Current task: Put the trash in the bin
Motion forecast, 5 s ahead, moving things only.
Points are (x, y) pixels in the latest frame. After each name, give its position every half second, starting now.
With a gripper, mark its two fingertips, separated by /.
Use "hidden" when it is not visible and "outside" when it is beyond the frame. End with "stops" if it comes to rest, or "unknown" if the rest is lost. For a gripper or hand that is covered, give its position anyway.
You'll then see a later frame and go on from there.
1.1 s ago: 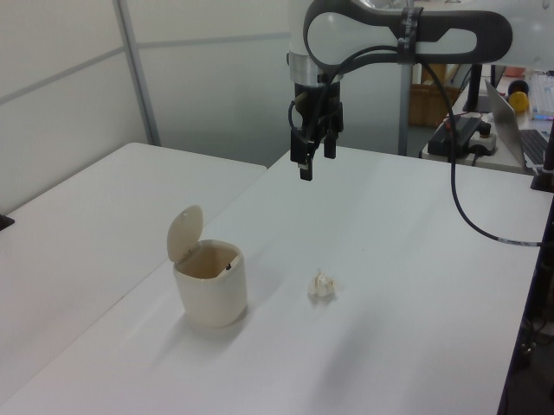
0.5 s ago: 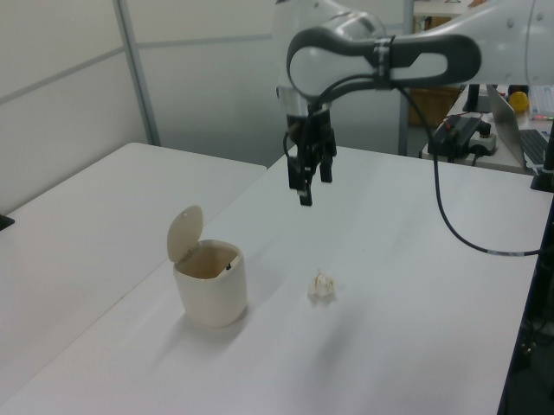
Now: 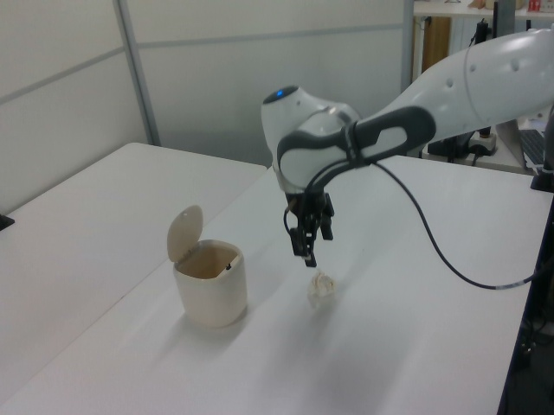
crumpled white paper ball: (321, 286) (320, 283) (308, 269) (268, 239) (216, 235) hidden hidden hidden hidden hidden hidden
gripper: (328, 242)/(312, 267) (334, 271)/(323, 294) (321, 267)/(315, 279) (274, 233)/(268, 245) (224, 236)/(217, 250) (233, 231)/(215, 257) (273, 202)/(254, 227) (310, 184)/(292, 208) (323, 166)/(301, 186) (331, 153)/(309, 173) (332, 149)/(310, 170)

